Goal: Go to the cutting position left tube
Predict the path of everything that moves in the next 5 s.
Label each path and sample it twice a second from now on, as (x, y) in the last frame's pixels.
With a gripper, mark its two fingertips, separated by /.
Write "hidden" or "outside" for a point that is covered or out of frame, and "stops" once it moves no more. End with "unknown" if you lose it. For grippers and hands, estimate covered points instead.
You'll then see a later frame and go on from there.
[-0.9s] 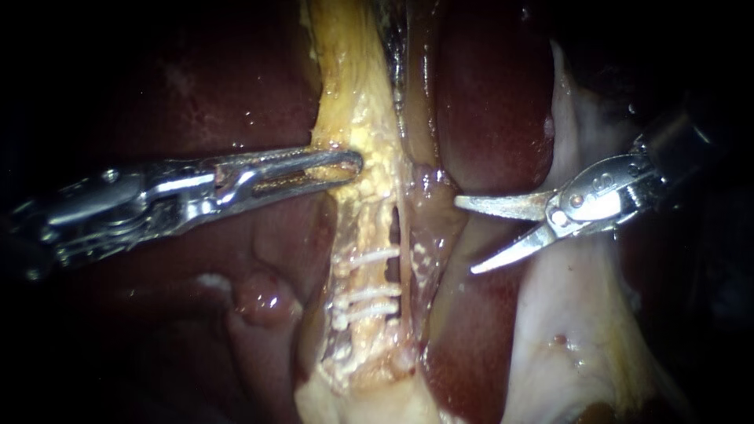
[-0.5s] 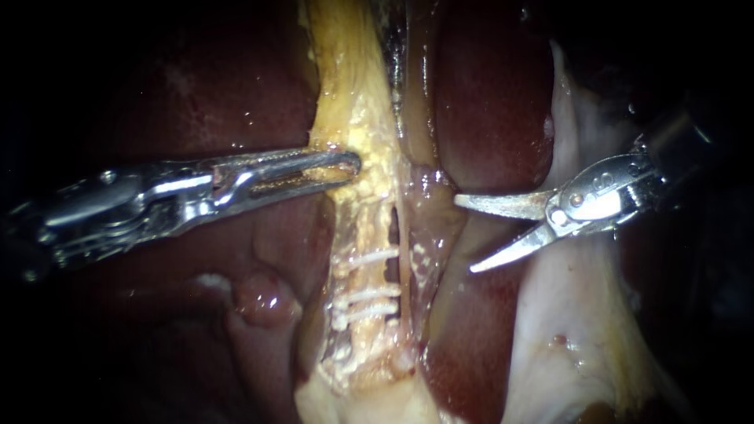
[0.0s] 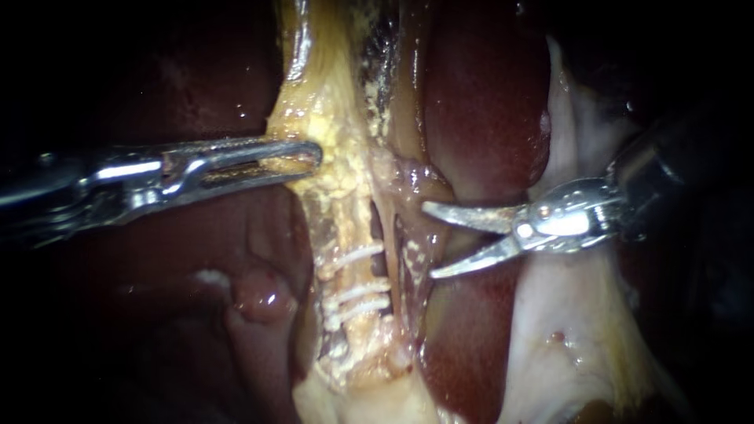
yellowish tissue duct with white clips: (337, 194) (324, 192) (316, 190) (310, 189) (307, 188) (307, 188) (307, 188) (309, 188) (313, 186) stops
left gripper: (320, 150)/(319, 164) (297, 149)/(295, 163) (281, 147)/(279, 161) (271, 144)/(270, 160) (267, 142)/(266, 158) (267, 141)/(266, 157) (267, 139)/(266, 156) (271, 135)/(270, 152) (279, 130)/(278, 145) (285, 126)/(283, 143) (288, 125)/(287, 143)
right gripper: (423, 207)/(431, 274) (379, 240)/(391, 300) (359, 252)/(369, 308) (354, 249)/(360, 306) (350, 251)/(351, 306) (346, 254)/(342, 308) (342, 258)/(332, 309) (333, 265)/(322, 314) (302, 274)/(310, 314) (279, 285)/(306, 324) (276, 288)/(303, 327)

